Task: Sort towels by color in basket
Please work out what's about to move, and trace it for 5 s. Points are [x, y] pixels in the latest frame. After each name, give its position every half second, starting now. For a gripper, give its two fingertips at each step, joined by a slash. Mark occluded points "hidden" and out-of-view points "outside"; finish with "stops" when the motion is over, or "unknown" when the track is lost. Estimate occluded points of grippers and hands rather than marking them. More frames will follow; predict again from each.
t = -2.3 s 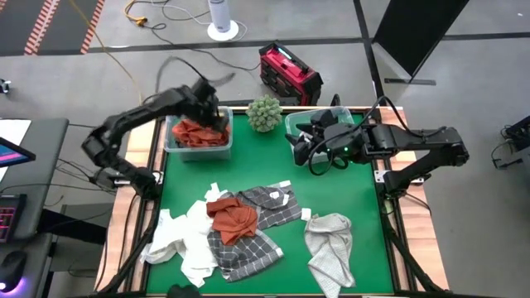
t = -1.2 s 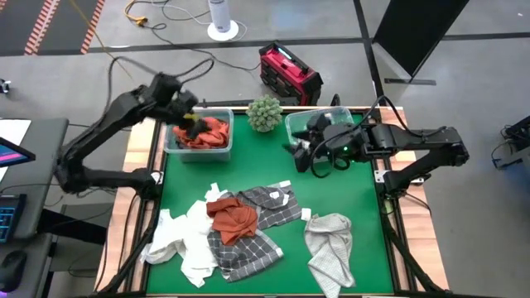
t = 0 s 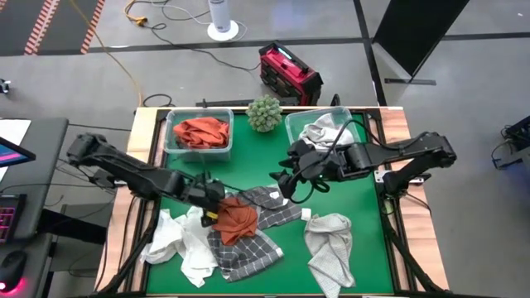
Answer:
rust orange towel: [234, 219] [243, 226] [237, 185] [222, 152] [207, 120] [205, 130] [206, 131] [206, 132] [208, 138] stops
robot's left gripper: [220, 197]/[222, 206] [236, 214]/[236, 216] [231, 178]/[231, 178] [206, 127]/[206, 127] [199, 112]/[199, 112] [193, 126]/[193, 126] [200, 129]/[200, 129] [206, 142]/[207, 142] [210, 143]/[217, 146] [205, 127]/[215, 131] [210, 129]/[219, 133]
robot's right gripper: [270, 175]/[280, 164] [270, 176]/[280, 166] [272, 174]/[281, 163] [269, 167]/[279, 158] [269, 168]/[279, 158] [268, 167]/[277, 157] [268, 168]/[277, 158] [267, 163]/[277, 153] stops

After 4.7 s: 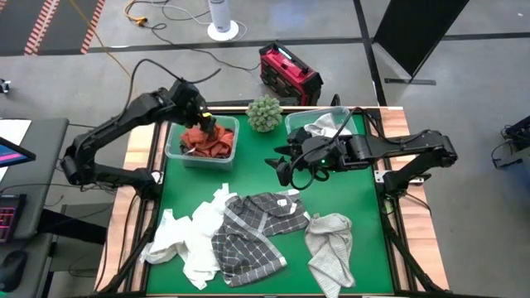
white towel: [207, 226] [207, 226] [207, 226] [207, 226] [207, 226] [208, 227] [212, 222] [222, 207] [230, 194] [238, 182] [246, 169]
dark gray checkered towel: [255, 236] [255, 236] [255, 236] [255, 236] [255, 236] [255, 236] [256, 233] [259, 227] stops
robot's left gripper: [204, 122]/[214, 125] [214, 140]/[223, 143] [221, 137]/[229, 139] [206, 146]/[210, 155] [194, 198]/[195, 209] [202, 210]/[201, 224] [209, 224]/[209, 228] [214, 206]/[214, 206] [222, 166]/[222, 166] [242, 166]/[242, 166] [253, 161]/[253, 161]
robot's right gripper: [266, 160]/[275, 150] [266, 162]/[275, 151] [266, 166]/[275, 155] [272, 164]/[280, 153] [269, 157]/[279, 147] [266, 165]/[275, 155] [265, 166]/[273, 156] [264, 168]/[272, 156] [253, 166]/[258, 150] [243, 173]/[247, 155] [244, 169]/[248, 151]

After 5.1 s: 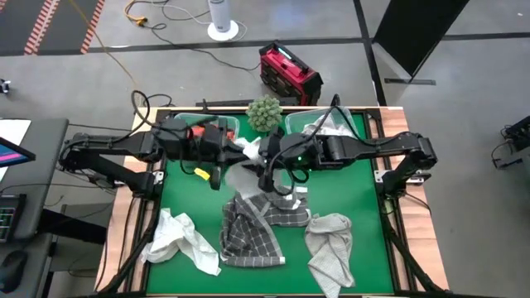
white towel: [248, 166] [256, 154] [268, 142] [295, 137] [321, 132] [323, 132] [322, 130] [322, 130] [322, 133] stops
robot's left gripper: [254, 155]/[254, 155] [253, 141]/[253, 143] [232, 131]/[233, 144] [214, 120]/[218, 132] [212, 124]/[216, 136] [210, 120]/[215, 132] [208, 123]/[214, 135] stops
robot's right gripper: [243, 165]/[248, 148] [242, 154]/[243, 153] [274, 127]/[274, 126] [309, 117]/[310, 116] [318, 142]/[319, 142] [324, 140]/[326, 140] [320, 137]/[331, 133] [308, 104]/[320, 101] [308, 136]/[320, 134] [311, 122]/[322, 121] [299, 147]/[309, 143]

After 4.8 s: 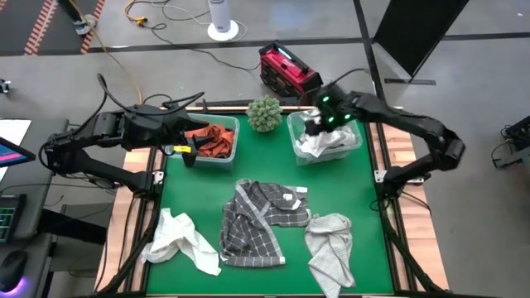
dark gray checkered towel: [258, 223] [258, 223] [258, 223] [258, 223] [258, 223] [258, 224] [257, 224] [257, 208] [277, 143] [354, 105] [347, 95]
robot's left gripper: [209, 125]/[214, 136] [208, 124]/[213, 135] [209, 127]/[213, 139] [234, 150]/[234, 164] [231, 176]/[230, 190] [215, 178]/[216, 190] [204, 171]/[205, 182] [202, 171]/[203, 182] [201, 158]/[202, 170] [201, 155]/[202, 168] [201, 154]/[202, 166]
robot's right gripper: [303, 133]/[314, 131] [300, 149]/[311, 146] [309, 123]/[320, 121] [283, 181]/[290, 169] [253, 213]/[259, 200] [239, 215]/[243, 201] [239, 219]/[239, 213] [234, 199]/[235, 199] [309, 96]/[309, 96] [372, 67]/[373, 67] [358, 50]/[358, 50]

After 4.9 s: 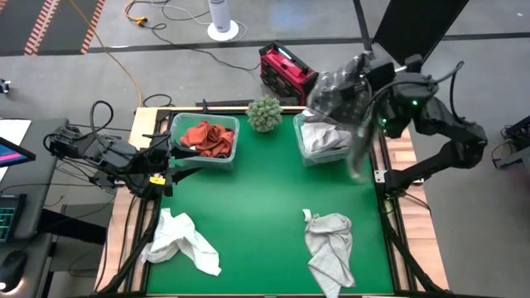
dark gray checkered towel: [346, 101] [350, 71] [348, 62] [345, 60] [338, 76] [323, 120] [323, 124] [321, 126] [321, 130] stops
robot's right gripper: [365, 55]/[365, 55] [390, 6]/[390, 6] outside outside [351, 30]/[351, 30] [356, 93]/[357, 93] [343, 128]/[344, 128] [320, 142]/[322, 141] [315, 147]/[324, 142] [318, 118]/[330, 111] [301, 118]/[310, 108]

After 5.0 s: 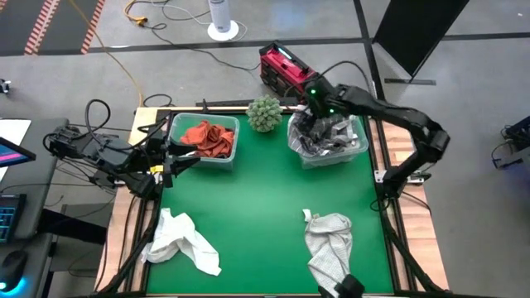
robot's right gripper: [301, 118]/[310, 108] [305, 114]/[306, 113] [320, 116]/[321, 115] [330, 133]/[331, 132] [323, 145]/[324, 144] [321, 137]/[328, 134] [314, 146]/[320, 136] [306, 155]/[310, 148] [315, 138]/[315, 138] [308, 145]/[308, 145] [306, 138]/[313, 139]

